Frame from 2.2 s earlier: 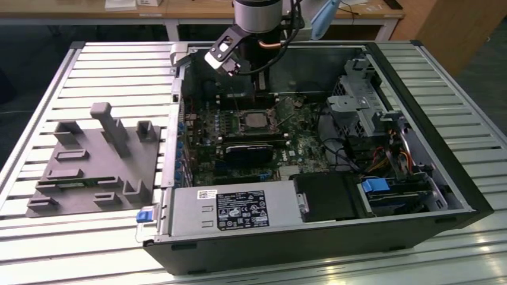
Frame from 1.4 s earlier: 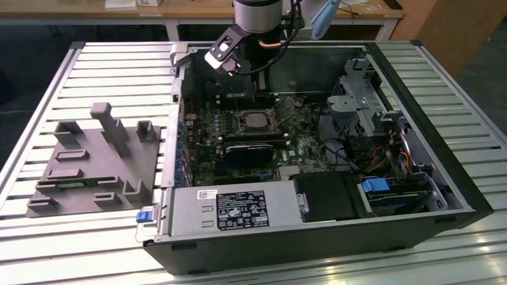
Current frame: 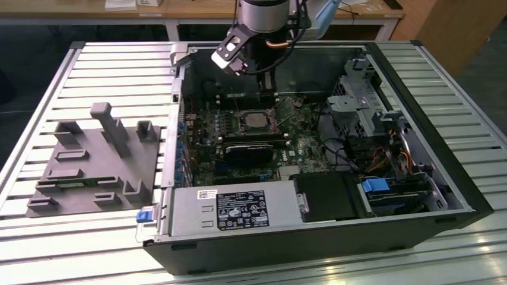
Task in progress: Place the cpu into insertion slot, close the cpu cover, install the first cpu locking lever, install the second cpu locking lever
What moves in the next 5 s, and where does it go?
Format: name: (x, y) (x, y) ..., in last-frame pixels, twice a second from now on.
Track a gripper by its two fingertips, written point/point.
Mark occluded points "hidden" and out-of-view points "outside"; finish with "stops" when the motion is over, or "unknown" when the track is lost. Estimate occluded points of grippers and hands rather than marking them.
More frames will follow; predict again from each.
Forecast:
gripper: (264, 105)/(264, 105) (266, 105)/(266, 105) (267, 104)/(267, 103) (267, 103)/(267, 103) (270, 103)/(270, 103) (274, 103)/(274, 103) (280, 103)/(280, 103) (286, 103)/(286, 102) (291, 102)/(291, 102) (296, 102)/(296, 102) (299, 102)/(299, 102)

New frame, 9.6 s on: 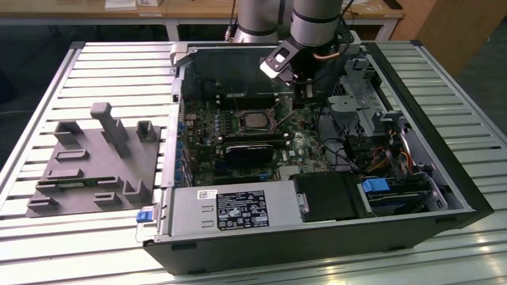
metal CPU socket cover: (282, 110) (281, 110) (281, 109) (278, 109) (275, 109) (272, 109) (266, 112) (256, 120) stops
gripper: (296, 111)/(296, 111) (294, 111)/(293, 111) (290, 112)/(290, 111) (290, 112)/(290, 111) (286, 112)/(286, 112) (281, 112)/(281, 112) (277, 112)/(277, 112) (275, 112)/(275, 112) (273, 112)/(273, 112) (270, 113)/(270, 112) (267, 113)/(267, 113)

